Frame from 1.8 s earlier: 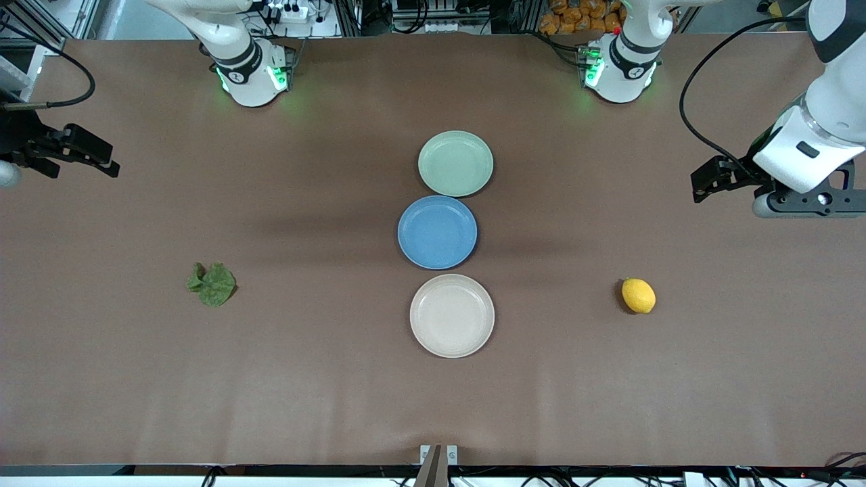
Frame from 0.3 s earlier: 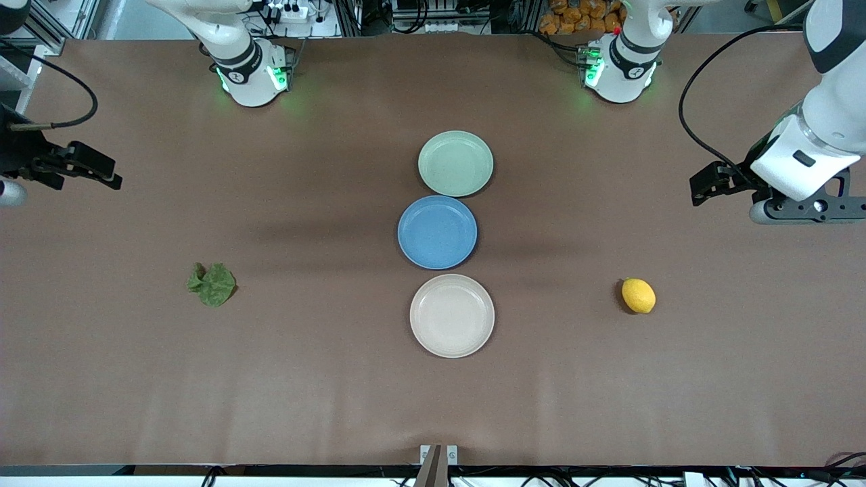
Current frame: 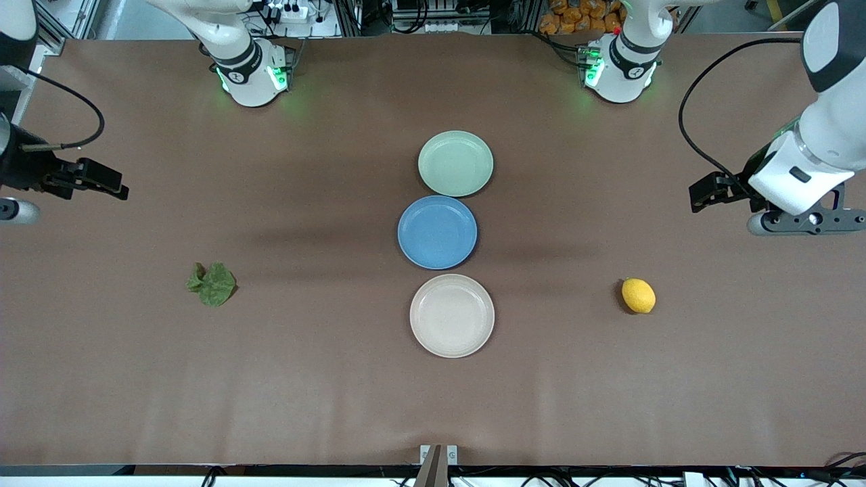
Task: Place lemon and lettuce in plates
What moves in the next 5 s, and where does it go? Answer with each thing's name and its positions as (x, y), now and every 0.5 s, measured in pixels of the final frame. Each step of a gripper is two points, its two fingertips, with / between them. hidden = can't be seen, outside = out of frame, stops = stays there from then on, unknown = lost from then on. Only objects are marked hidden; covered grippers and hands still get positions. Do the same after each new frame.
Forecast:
robot's left gripper: (694, 209)/(748, 208) (694, 241)/(744, 238) (672, 273)/(717, 270) (653, 297)/(694, 294) (640, 305)/(678, 301) (630, 311)/(668, 307) (624, 310)/(661, 305) (619, 307)/(654, 303) (616, 304)/(651, 300) stops
robot's right gripper: (74, 194)/(125, 194) (101, 217)/(147, 219) (124, 252)/(165, 255) (144, 256)/(181, 260) (148, 276)/(183, 281) (153, 278)/(187, 283) (165, 280)/(197, 289) (181, 280)/(211, 290) stops

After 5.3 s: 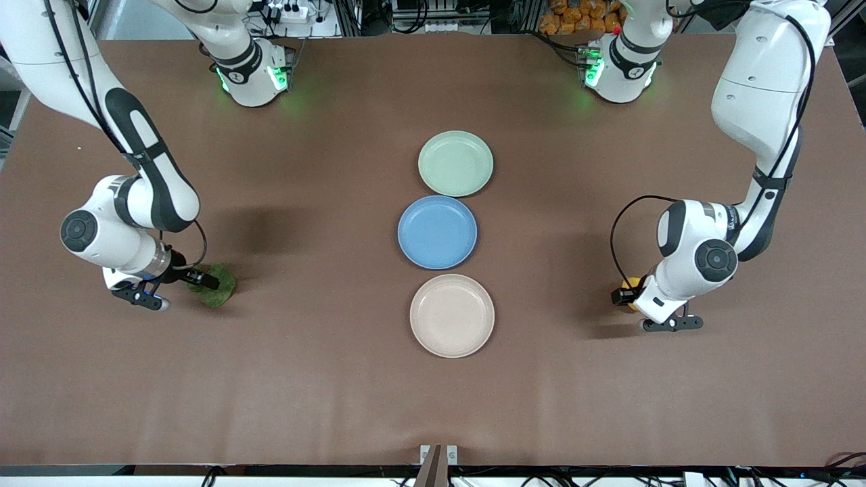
yellow lemon: (637, 294) (640, 295) (635, 301) (597, 302) (541, 294) (495, 299) (468, 303) (462, 306) (460, 310) (459, 316) (459, 322)
green lettuce leaf: (212, 284) (208, 283) (205, 280) (193, 253) (213, 215) (283, 196) (359, 172) (414, 162) (442, 158) (445, 162) (441, 169)
robot's left gripper: (620, 302)/(643, 300) (625, 302)/(648, 300) (616, 312)/(641, 311) (576, 310)/(601, 311) (522, 304)/(547, 305) (471, 308)/(495, 309) (451, 314)/(474, 314) (445, 313)/(467, 314) (442, 316)/(467, 317) (441, 317)/(475, 319) (449, 314)/(484, 312)
robot's right gripper: (187, 276)/(214, 286) (193, 282)/(199, 285) (193, 283)/(194, 284) (178, 251)/(179, 251) (198, 219)/(200, 219) (275, 199)/(276, 199) (350, 174)/(351, 175) (403, 167)/(405, 167) (437, 149)/(438, 150) (445, 150)/(456, 156) (425, 149)/(455, 167)

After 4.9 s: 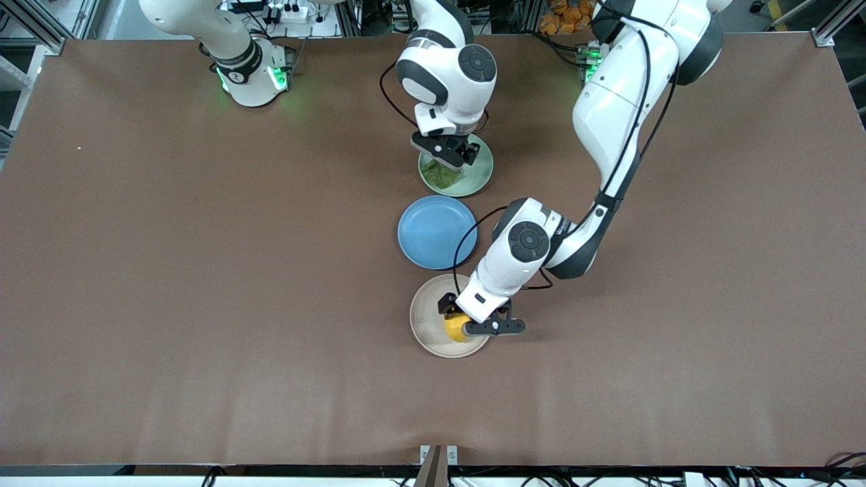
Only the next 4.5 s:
robot's left gripper: (446, 316)/(481, 314) (478, 311)/(515, 307) (545, 312)/(585, 311) (607, 307)/(648, 307) (641, 300)/(683, 300) (665, 291)/(708, 290) (688, 272)/(734, 270) (696, 233)/(746, 230) (725, 200)/(781, 196) (732, 190)/(788, 187)
robot's right gripper: (428, 147)/(457, 163) (401, 180)/(434, 197) (343, 222)/(380, 237) (265, 256)/(305, 268) (218, 266)/(258, 275) (185, 249)/(228, 254) (97, 222)/(148, 224) (74, 191)/(132, 192) (83, 193)/(141, 192) (76, 181)/(134, 180)

